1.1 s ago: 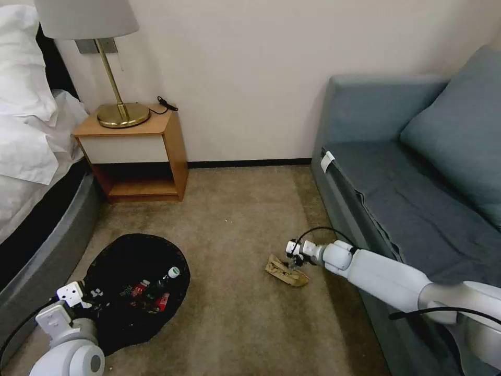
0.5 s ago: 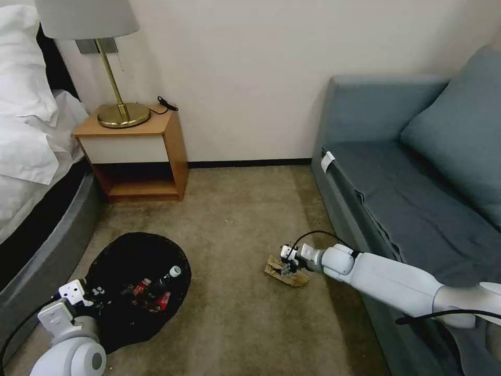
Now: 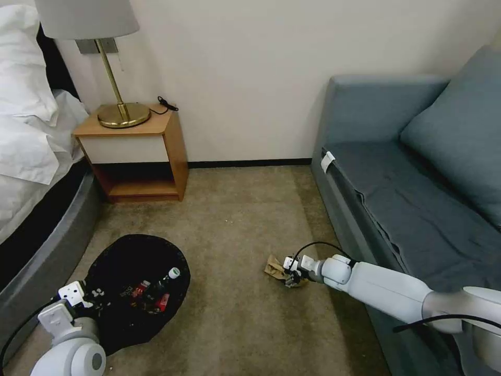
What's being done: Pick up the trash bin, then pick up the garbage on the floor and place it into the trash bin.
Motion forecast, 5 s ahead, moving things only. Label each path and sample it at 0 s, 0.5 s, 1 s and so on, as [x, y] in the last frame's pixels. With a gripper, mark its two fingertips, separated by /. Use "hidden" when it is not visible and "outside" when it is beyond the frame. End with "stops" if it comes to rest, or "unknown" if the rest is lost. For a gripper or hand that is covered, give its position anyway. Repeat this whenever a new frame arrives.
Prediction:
trash bin with black liner: [136, 292] [135, 293] [136, 293] [137, 290] [139, 290] [141, 288] [144, 290] [150, 296] [154, 299] stops
crumpled brown paper: [286, 272] [283, 273] [274, 267] [235, 240] [167, 260] [136, 280] [150, 295] [153, 304] stops
robot's left gripper: [95, 288]/[96, 287] [94, 289]/[95, 289] [94, 290]/[95, 289] [96, 287]/[97, 286] [100, 285]/[101, 285] [102, 286]/[102, 285] [103, 283]/[104, 282] [118, 300]/[119, 300] [118, 306]/[122, 303] [91, 290]/[114, 276] [91, 252]/[130, 245]
robot's right gripper: [288, 259]/[281, 280] [287, 269]/[284, 277] [283, 271]/[283, 271] [240, 226]/[240, 226] [152, 265]/[152, 265] [146, 267]/[145, 268] [157, 251]/[142, 270] [188, 215]/[161, 243] [200, 214]/[173, 240] [210, 207]/[183, 231] [282, 164]/[247, 177]

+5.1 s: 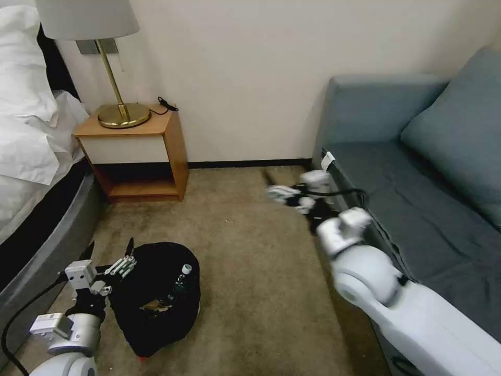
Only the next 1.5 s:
robot's left gripper: [94, 247]/[134, 242] [106, 245]/[146, 243] [103, 248]/[145, 246] [102, 248]/[145, 246]
robot's right gripper: [310, 160]/[272, 171] [385, 197]/[337, 195] [377, 214]/[330, 211] [373, 218]/[327, 215]

